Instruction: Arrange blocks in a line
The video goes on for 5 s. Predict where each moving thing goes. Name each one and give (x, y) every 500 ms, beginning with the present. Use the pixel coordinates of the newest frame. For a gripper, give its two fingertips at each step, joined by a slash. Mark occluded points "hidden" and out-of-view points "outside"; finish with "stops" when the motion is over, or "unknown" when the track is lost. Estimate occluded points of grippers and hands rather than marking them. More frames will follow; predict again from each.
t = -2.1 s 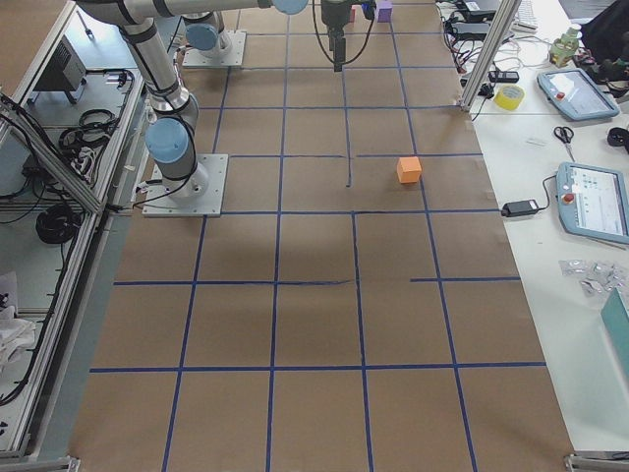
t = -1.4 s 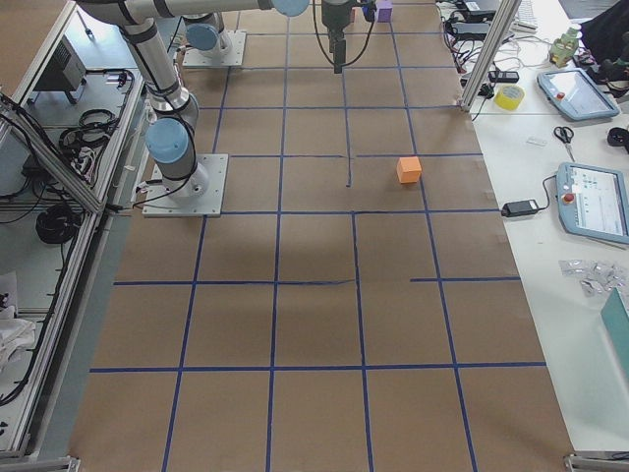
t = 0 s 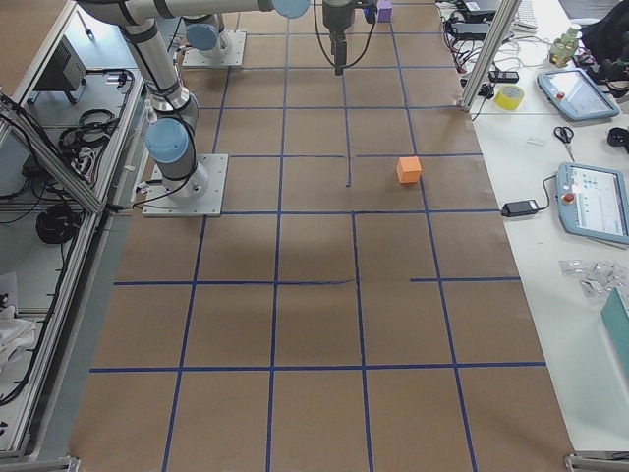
orange block: (409, 170) (409, 170) (409, 170) (409, 170) (409, 170) (409, 170) (409, 170) (409, 170) (409, 170) (409, 170) (406, 153)
robot's right gripper: (336, 56)/(339, 75) (342, 71)/(343, 91) (357, 86)/(358, 106) (371, 104)/(374, 124) (388, 121)/(392, 141) (399, 142)/(404, 162) (400, 153)/(405, 172) (403, 155)/(409, 174) (405, 158)/(410, 177) (405, 161)/(410, 178) (410, 159)/(414, 171)

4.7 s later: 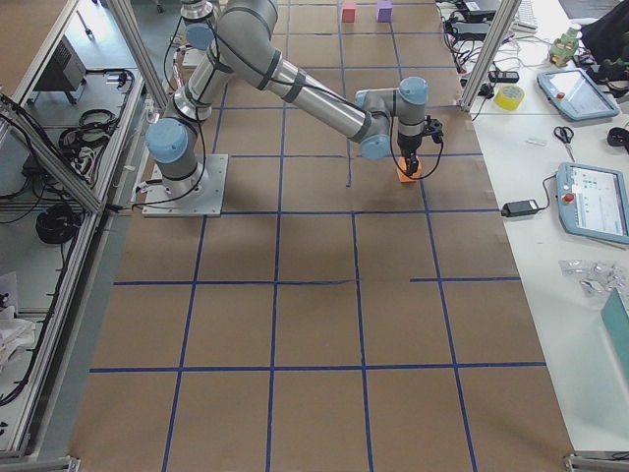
orange block: (409, 170) (405, 145) (401, 121) (396, 101) (388, 98) (379, 95) stops
robot's left gripper: outside outside outside outside outside outside outside outside outside outside (349, 4)/(351, 15)
robot's right gripper: (405, 164)/(409, 177) (413, 151)/(417, 163) (409, 121)/(410, 133) (394, 96)/(393, 107) (380, 88)/(378, 98) (375, 91)/(375, 101) (374, 90)/(374, 99) (376, 89)/(377, 100) (376, 70)/(375, 85) (377, 54)/(377, 71) (371, 50)/(372, 67)

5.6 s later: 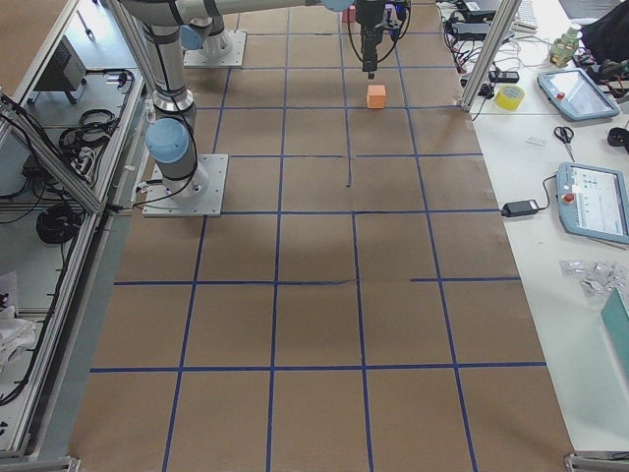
orange block: (376, 96) (376, 96) (378, 93) (381, 82) (390, 30) hidden hidden hidden hidden hidden hidden
robot's left gripper: (369, 65)/(372, 78) (375, 86)/(378, 99) (375, 93)/(377, 103) (382, 76)/(384, 84) (388, 24)/(391, 31) outside/(380, 3) outside outside/(369, 2) (367, 3)/(369, 8) (366, 8)/(367, 13) (364, 12)/(365, 17)
robot's right gripper: (365, 55)/(366, 72) (354, 62)/(354, 79) (353, 64)/(353, 82) (352, 57)/(352, 77) (350, 49)/(350, 70) (350, 53)/(349, 74) stops

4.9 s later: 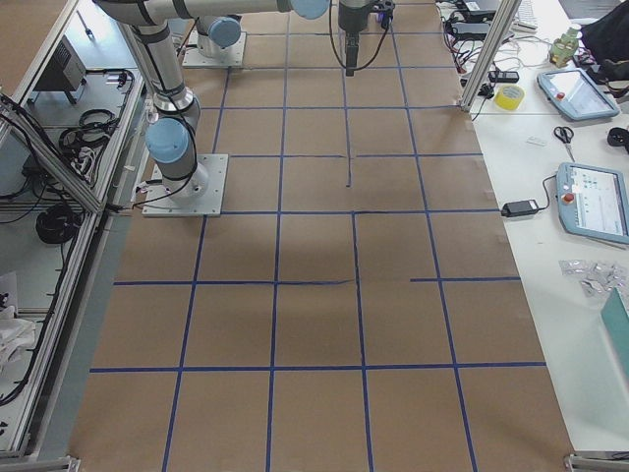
robot's left gripper: (364, 11)/(365, 17) (364, 13)/(365, 19) (365, 10)/(366, 16) outside/(367, 4) outside outside outside outside outside stops

